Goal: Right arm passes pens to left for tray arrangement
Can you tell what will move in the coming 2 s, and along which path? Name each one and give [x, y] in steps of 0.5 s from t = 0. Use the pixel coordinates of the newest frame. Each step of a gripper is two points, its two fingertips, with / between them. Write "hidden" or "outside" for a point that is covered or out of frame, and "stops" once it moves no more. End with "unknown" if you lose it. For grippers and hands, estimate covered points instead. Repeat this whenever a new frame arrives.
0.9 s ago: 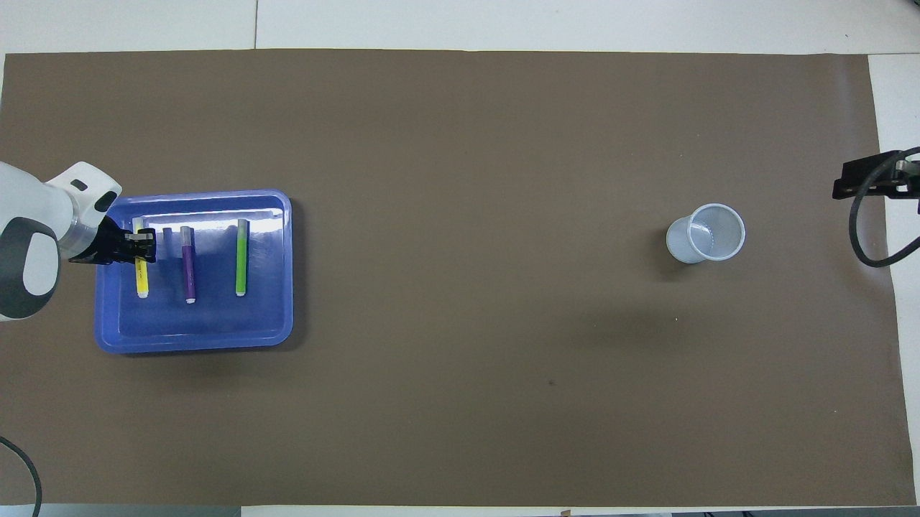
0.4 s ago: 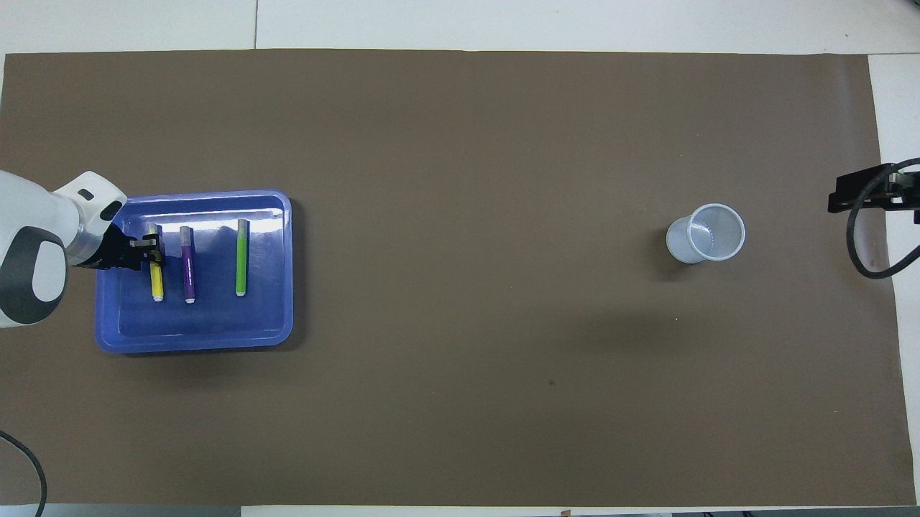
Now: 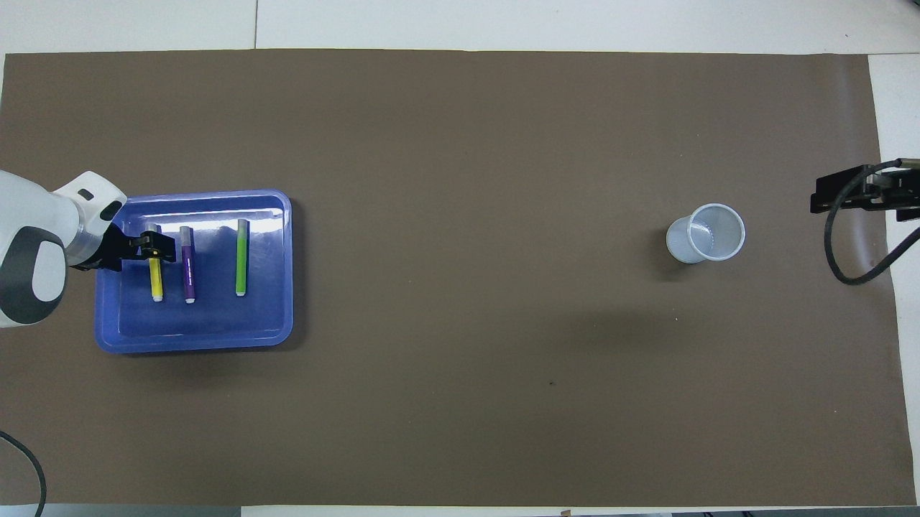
robot's left gripper: [169, 255]/[119, 264] [159, 241]/[106, 250] [166, 226]/[110, 232] [190, 222]/[132, 229] [143, 242]/[67, 249]
robot's right gripper: [905, 210]/[822, 202] [902, 212]/[819, 205] [907, 226]/[823, 219] stops

